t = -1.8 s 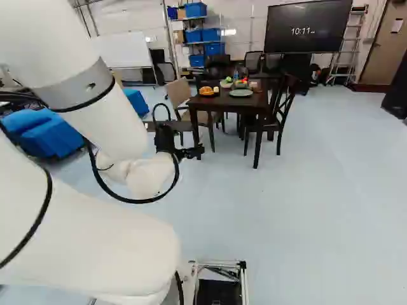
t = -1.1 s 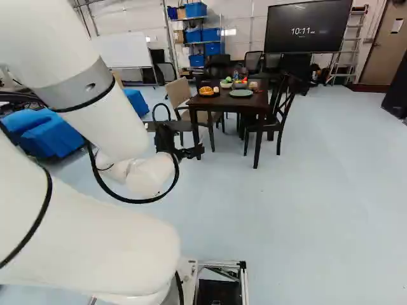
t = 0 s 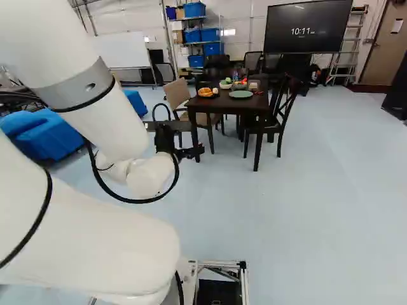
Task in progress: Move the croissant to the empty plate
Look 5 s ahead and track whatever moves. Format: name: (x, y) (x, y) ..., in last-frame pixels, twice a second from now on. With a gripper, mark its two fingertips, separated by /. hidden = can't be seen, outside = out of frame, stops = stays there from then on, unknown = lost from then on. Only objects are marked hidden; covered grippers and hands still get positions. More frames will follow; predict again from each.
golden croissant: (205, 91) (203, 94) (200, 97) (196, 101) (192, 105) (188, 109) (187, 114) (185, 121) (180, 127) (177, 130) (177, 130)

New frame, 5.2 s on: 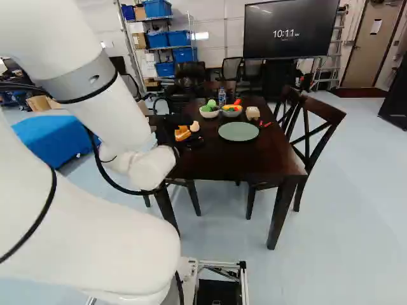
black gripper with red fingertips: (192, 141)/(203, 141) (191, 133)/(203, 133) (190, 131)/(202, 132) (188, 126)/(201, 129) (183, 122)/(197, 125) (178, 118)/(192, 121) (173, 115)/(189, 119) (170, 114)/(186, 119) (167, 114)/(184, 120) (168, 116)/(185, 122) (169, 118)/(188, 124)

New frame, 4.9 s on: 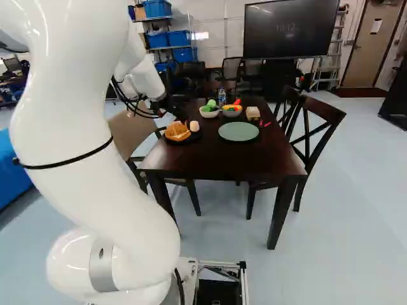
black gripper with red fingertips: (169, 118)/(187, 123) (172, 118)/(189, 125) (174, 120)/(189, 127) (174, 121)/(189, 127) (172, 121)/(184, 127) (168, 122)/(180, 128) (168, 122)/(180, 130) (170, 122)/(181, 130) (171, 122)/(182, 130) (172, 123)/(181, 130) (174, 124)/(179, 130)

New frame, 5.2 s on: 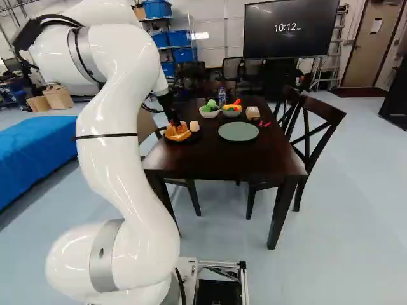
golden croissant: (177, 130) (177, 130) (176, 130) (178, 126) (179, 122) (182, 119) (191, 114) (200, 110) (209, 110) (219, 109) (228, 112)
black gripper with red fingertips: (174, 125)/(179, 130) (174, 126)/(179, 131) (174, 126)/(178, 132) (175, 122)/(179, 127) (175, 118)/(179, 123) (178, 113)/(182, 119) (188, 109)/(193, 114) (198, 105)/(203, 111) (206, 105)/(210, 111) (215, 105)/(220, 111) (226, 108)/(231, 113)

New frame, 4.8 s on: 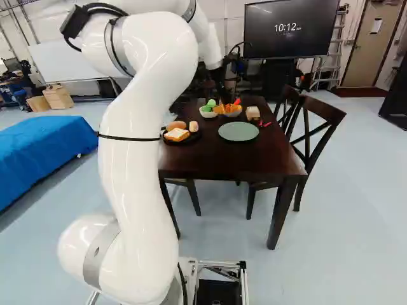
golden croissant: (225, 109) (233, 115) (230, 121) (233, 127) (235, 130) stops
black gripper with red fingertips: (222, 105)/(228, 111) (231, 111)/(235, 116) (228, 117)/(231, 122) (231, 123)/(235, 128) (233, 125)/(237, 130) (232, 124)/(237, 131) (232, 123)/(238, 131) (231, 122)/(238, 131) (231, 119)/(238, 128) (226, 113)/(234, 123) (224, 109)/(232, 119)

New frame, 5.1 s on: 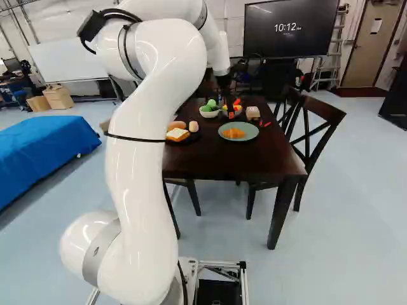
black gripper with red fingertips: (224, 109)/(231, 118) (223, 108)/(231, 118) (222, 108)/(230, 119) (218, 107)/(228, 120) (214, 111)/(225, 123) (208, 117)/(220, 126) (203, 123)/(215, 130) (198, 129)/(210, 134) (196, 135)/(207, 138) (193, 141)/(204, 143) (192, 144)/(202, 146)

